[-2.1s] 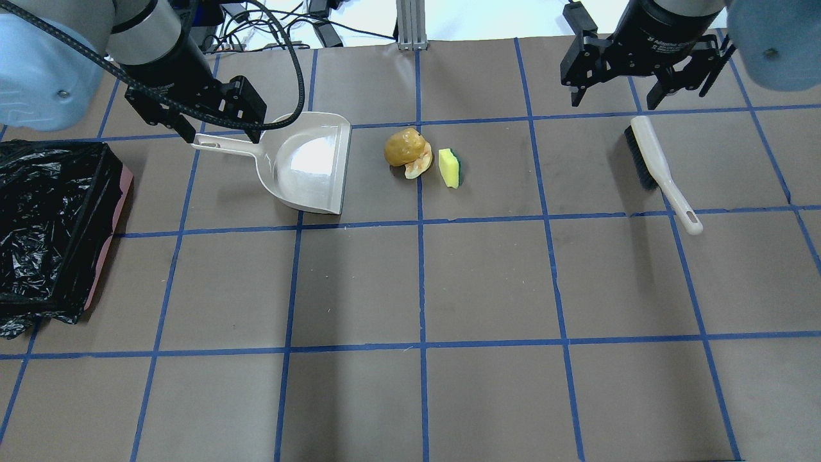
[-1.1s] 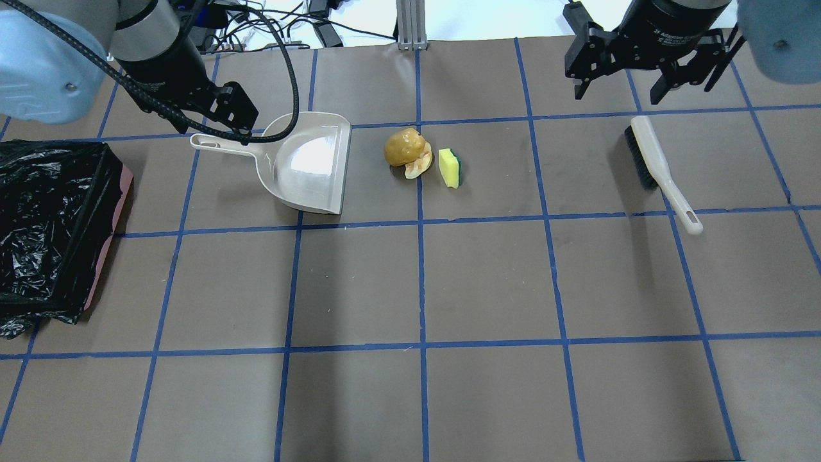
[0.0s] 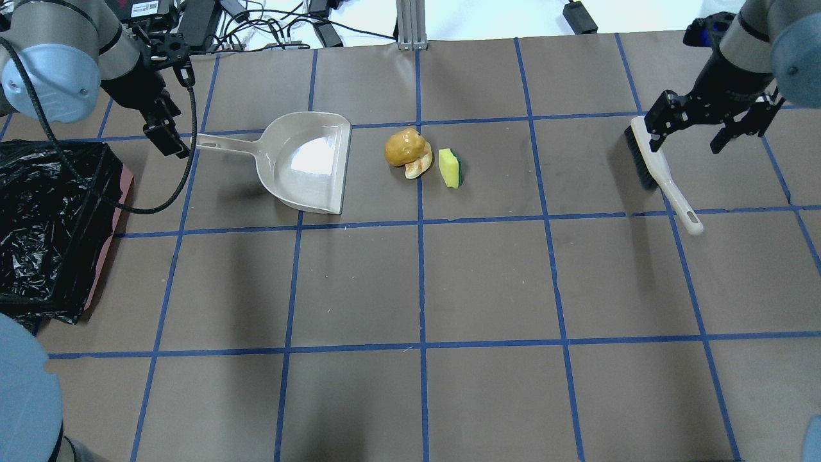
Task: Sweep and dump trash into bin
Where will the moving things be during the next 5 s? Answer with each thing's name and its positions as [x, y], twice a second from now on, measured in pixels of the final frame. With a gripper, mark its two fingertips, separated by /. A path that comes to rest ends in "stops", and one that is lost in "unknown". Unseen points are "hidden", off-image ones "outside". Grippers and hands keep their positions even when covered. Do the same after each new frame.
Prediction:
white hand brush with black bristles: [658, 168] [658, 168] [658, 168] [658, 168] [658, 168] [658, 168] [661, 164] [646, 148] [591, 157] [536, 165] [497, 173]
robot's left gripper: [177, 120]/[187, 157] [203, 110]/[201, 150] [218, 110]/[215, 149] [227, 126]/[222, 163] [229, 130]/[223, 166] [236, 125]/[231, 162] [242, 133]/[236, 169] [249, 143]/[242, 177] [259, 143]/[252, 177] [261, 150]/[255, 178] [262, 165]/[261, 171]
robot's right gripper: [654, 147]/[711, 149] [664, 191]/[712, 190] [665, 209]/[710, 208] [673, 221]/[713, 219] [677, 228]/[702, 226] [677, 228]/[700, 227] [682, 225]/[696, 224] [665, 209]/[681, 208] [601, 204]/[617, 202] [532, 222]/[548, 222] [487, 235]/[502, 235]

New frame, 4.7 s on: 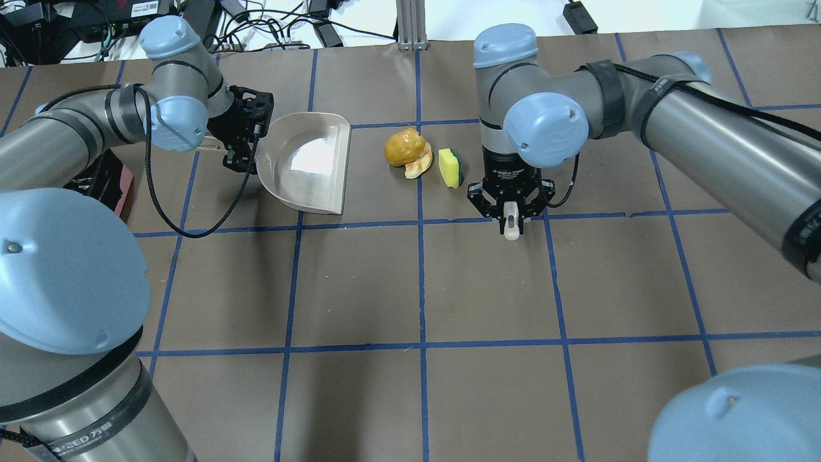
white hand brush with black bristles: [509, 172] [488, 174] [467, 177] [443, 177] [420, 176] [402, 175] [389, 173] [375, 170] [343, 166] [322, 168] [298, 176]
yellow-brown potato: [404, 146] [404, 146] [404, 146] [401, 146] [395, 146] [373, 142] [363, 139] [354, 136] hidden hidden hidden
robot's right gripper: [508, 230]/[523, 230] [476, 237]/[490, 238] [460, 236]/[475, 238] [434, 233]/[448, 235] [415, 235]/[428, 237] [396, 232]/[409, 234] [379, 230]/[393, 232] [364, 227]/[377, 229] [338, 222]/[352, 224] [313, 225]/[327, 227] [286, 235]/[300, 238]

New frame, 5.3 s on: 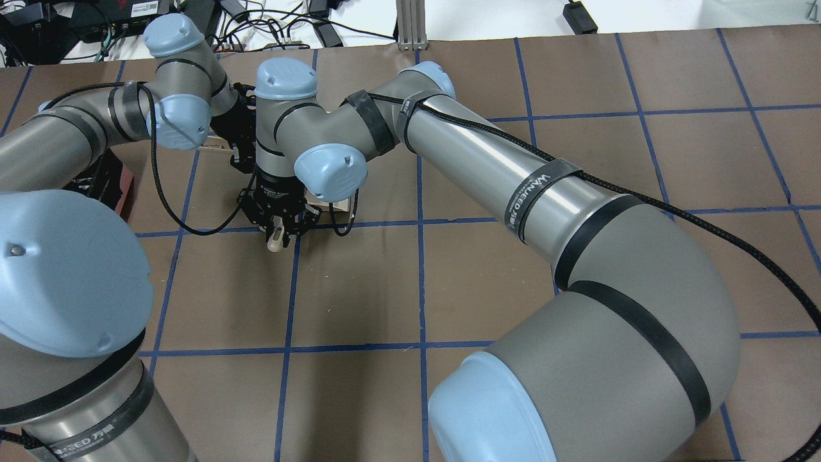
beige dustpan: [296, 158] [296, 158] [295, 158] [293, 155] [292, 155] [291, 150] [246, 138] [201, 126] [156, 114] [99, 139] [42, 167]
white hand brush with black bristles: [285, 181] [295, 180] [305, 179] [324, 170] [345, 160] [419, 132] [491, 132] [563, 131] [635, 131] [648, 144] [657, 158]
yellow-brown potato: hidden hidden hidden [293, 128] [292, 128] [290, 123] [243, 111] [196, 99] [149, 87] [91, 112] [32, 139]
curved bread piece: hidden hidden hidden [303, 148] [303, 146] [306, 139] [261, 126] [216, 114] [172, 102] [109, 126] [45, 151]
yellow and green sponge: hidden hidden hidden hidden hidden [341, 141] [298, 124] [255, 107] [212, 91] [147, 118] [81, 148]
robot's left gripper: [264, 165]/[264, 168] [264, 165]/[264, 168] [262, 165]/[262, 168] [263, 164]/[262, 167] [263, 164]/[262, 168] [262, 161]/[261, 165] [237, 157]/[237, 161] [202, 146]/[202, 149] [128, 136]/[128, 140] [52, 152]/[52, 156] outside
robot's right gripper: [273, 239]/[287, 242] [273, 239]/[287, 242] [304, 237]/[319, 240] [318, 230]/[333, 233] [334, 224]/[349, 226] [408, 198]/[424, 200] [507, 185]/[524, 185] [596, 183]/[612, 184] [657, 190]/[673, 189] [685, 202]/[700, 201] [683, 217]/[698, 217]

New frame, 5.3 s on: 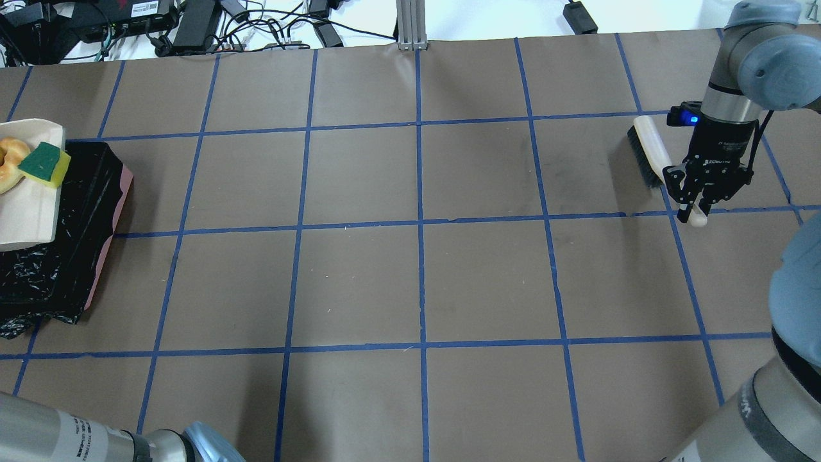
beige dustpan: [10, 182] [7, 204] [4, 226] [3, 240] [2, 246] [1, 249] [0, 249] [0, 247] [0, 244] [0, 239] [0, 234]
yellow and green sponge: [45, 164] [32, 188] [18, 213] [12, 233] [10, 246] [7, 253] [3, 257] [1, 259] [1, 257] [3, 252] [4, 247]
robot's right gripper: [683, 221]/[698, 221] [691, 224]/[706, 224] [698, 229]/[713, 228] [696, 233]/[711, 232] [695, 229]/[710, 228] [690, 231]/[705, 230] [684, 231]/[699, 230] [682, 232]/[697, 231] [681, 234]/[695, 233] [677, 233]/[698, 232] [673, 230]/[705, 228]

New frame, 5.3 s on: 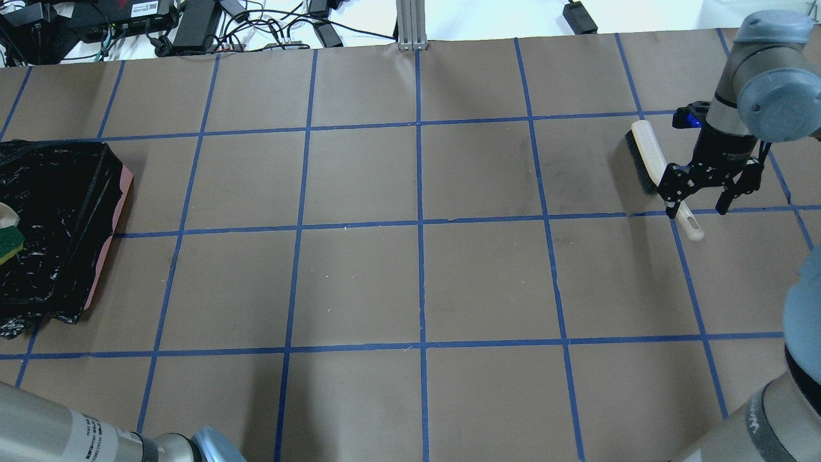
beige dustpan: [0, 231] [0, 224] [0, 217] [0, 210] [0, 201] [0, 190] [0, 187] [2, 189] [25, 188] [103, 169] [181, 149]
yellow and green sponge: [5, 244] [5, 240] [4, 236] [22, 249] [44, 266] stops
robot's left gripper: outside outside outside outside outside outside outside outside outside outside [142, 136]/[140, 140]
robot's right gripper: [674, 217]/[714, 215] [685, 165]/[740, 162] [688, 134]/[751, 133] [609, 113]/[675, 116] [588, 118]/[656, 122] [570, 122]/[638, 122] [572, 119]/[641, 118] stops

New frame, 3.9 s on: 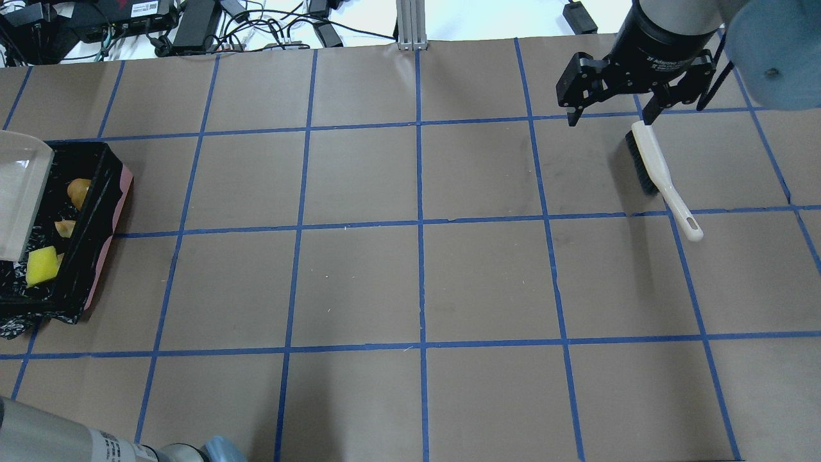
beige dustpan: [8, 193] [85, 173] [163, 154] [241, 135] [275, 146] [289, 153] [289, 155] [290, 158] [287, 162] stops
robot's left gripper: outside outside [112, 138]/[110, 142] [208, 137]/[206, 141] [245, 150]/[244, 153] [261, 164]/[261, 167] [261, 165]/[261, 168] [256, 163]/[255, 167] [255, 164]/[254, 168] [250, 152]/[243, 175] [239, 116]/[236, 151]

